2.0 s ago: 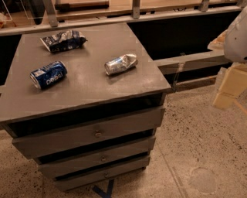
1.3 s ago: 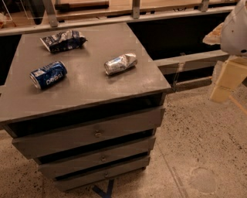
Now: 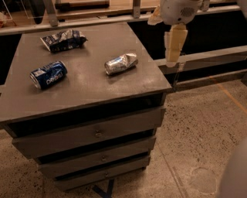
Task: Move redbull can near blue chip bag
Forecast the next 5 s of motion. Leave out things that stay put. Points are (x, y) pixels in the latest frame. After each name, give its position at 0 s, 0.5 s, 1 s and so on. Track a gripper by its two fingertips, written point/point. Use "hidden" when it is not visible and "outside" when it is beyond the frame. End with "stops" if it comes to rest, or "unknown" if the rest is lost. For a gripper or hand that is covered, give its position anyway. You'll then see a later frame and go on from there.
silver Red Bull can: (121, 64) (121, 64) (121, 64) (121, 64) (121, 64) (121, 64) (125, 67) (129, 68) (135, 68) (132, 52) (123, 31)
robot gripper with yellow fingers: (170, 66)/(149, 23) (158, 67)/(136, 30) (149, 72)/(126, 38) (139, 73)/(116, 42) (132, 75)/(107, 46) (130, 78)/(106, 55) (126, 82)/(111, 65) (127, 81)/(114, 66) (132, 80)/(120, 66) (129, 67)/(118, 49) (120, 49)/(109, 27)

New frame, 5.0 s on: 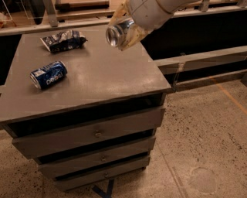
silver Red Bull can: (123, 31) (116, 19) (112, 17) (108, 18) (108, 25) (106, 35) (98, 45) (91, 47) (86, 47) (84, 46) (83, 45)
robot gripper with yellow fingers: (120, 49)/(109, 27) (112, 38)/(102, 15) (108, 36)/(97, 13) (106, 34)/(95, 15) (107, 38)/(96, 22) (106, 47)/(95, 32) (99, 56)/(88, 42) (91, 58)/(79, 44) (86, 58)/(75, 44) (83, 58)/(72, 42) (82, 57)/(69, 40)

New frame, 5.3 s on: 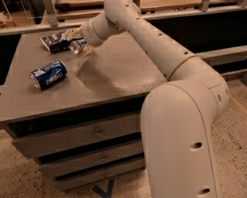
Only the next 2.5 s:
robot gripper with yellow fingers: (82, 56)/(67, 38) (89, 63)/(61, 23) (89, 63)/(61, 23) (89, 63)/(61, 23) (99, 56)/(72, 12) (114, 42)/(87, 0)

